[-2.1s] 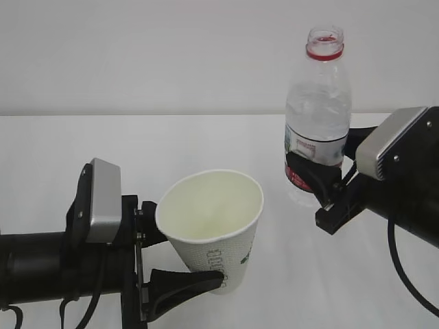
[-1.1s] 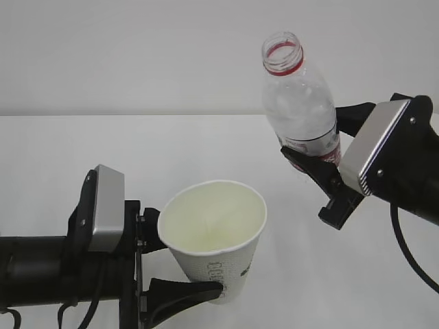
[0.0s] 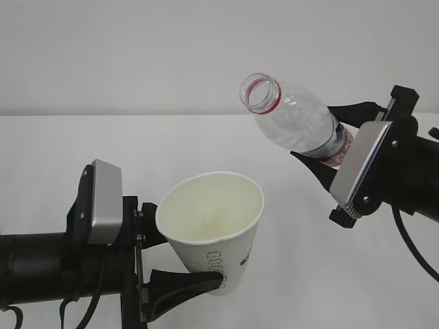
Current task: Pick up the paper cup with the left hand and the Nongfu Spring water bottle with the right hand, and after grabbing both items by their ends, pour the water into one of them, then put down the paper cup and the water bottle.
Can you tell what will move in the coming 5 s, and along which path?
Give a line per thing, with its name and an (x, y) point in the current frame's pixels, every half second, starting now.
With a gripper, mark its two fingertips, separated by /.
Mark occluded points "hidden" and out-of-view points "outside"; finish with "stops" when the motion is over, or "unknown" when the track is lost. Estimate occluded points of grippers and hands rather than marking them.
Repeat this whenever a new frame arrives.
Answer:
white paper cup: (211, 228) (211, 228) (211, 225) (206, 210) (200, 195) (204, 191) (208, 186) (211, 184) stops
clear water bottle with red label: (299, 120) (296, 123) (293, 113) (299, 100) (298, 90) (295, 85) (292, 80) (290, 78) (288, 80) (287, 70) (287, 66)
robot's left gripper: (205, 233)/(216, 274) (205, 233)/(216, 273) (204, 232)/(216, 273) (198, 215)/(212, 252) (192, 203)/(207, 238) (189, 196)/(204, 230) (200, 186)/(214, 220) (205, 195)/(217, 233) (207, 195)/(219, 233) (207, 195)/(219, 233) (206, 192)/(218, 229)
robot's right gripper: (299, 148)/(316, 113) (300, 149)/(316, 114) (300, 137)/(315, 101) (308, 121)/(325, 82) (307, 108)/(323, 67) (306, 95)/(320, 53) (303, 91)/(316, 48) (303, 91)/(315, 48) (304, 92)/(313, 49) (304, 72)/(313, 28) (305, 71)/(313, 26)

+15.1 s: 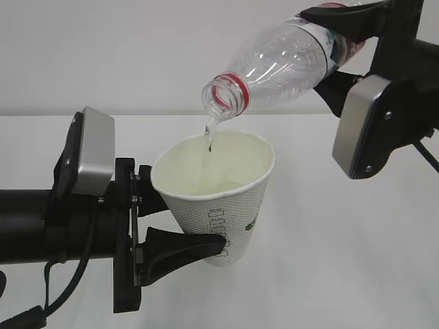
white paper cup: (214, 193) (215, 199) stops
robot's left gripper: (208, 200)/(218, 237) (208, 204)/(218, 241) (210, 209)/(219, 247) stops

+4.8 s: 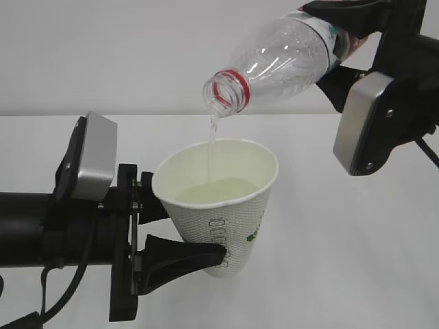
clear water bottle with red label: (287, 55) (287, 56) (287, 55) (287, 55) (288, 53) (289, 45) (291, 38) (305, 20) (312, 9) (315, 5) (321, 7)
robot's right gripper: (306, 57)/(314, 13) (306, 57)/(314, 12) (306, 56)/(314, 12) (306, 56)/(314, 12) (306, 56)/(314, 11) (305, 56)/(316, 10) (303, 56)/(318, 9) (300, 56)/(321, 10) (298, 57)/(323, 14) (297, 55)/(325, 17) (296, 53)/(325, 20)

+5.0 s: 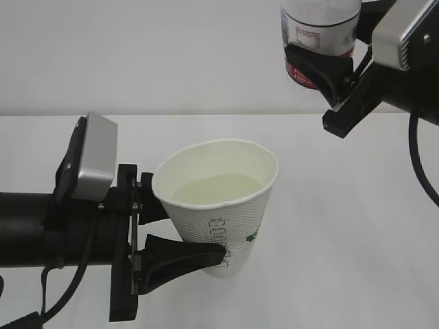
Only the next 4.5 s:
white paper cup: (216, 202) (216, 202) (216, 202) (216, 202) (216, 202) (216, 202) (215, 200) (214, 194) (210, 182) (209, 179)
clear water bottle with red label: (320, 6) (324, 11) (342, 16) (359, 14) (368, 20) (387, 27) (416, 31) (408, 43) (393, 58) (379, 79)
robot's left gripper: (210, 209)/(219, 247) (210, 209)/(218, 247) (210, 209)/(218, 247) (210, 209)/(218, 247) (210, 209)/(218, 247) (209, 210)/(218, 247) (208, 208)/(217, 245) (207, 204)/(217, 239) (203, 190)/(216, 221) (202, 189)/(215, 220)
robot's right gripper: (296, 53)/(325, 19) (297, 57)/(327, 26) (315, 55)/(347, 32) (332, 50)/(366, 30) (343, 55)/(377, 39) (352, 67)/(386, 53) (404, 62)/outside (380, 71)/(413, 65) (368, 89)/(400, 83) (353, 109)/(382, 103)

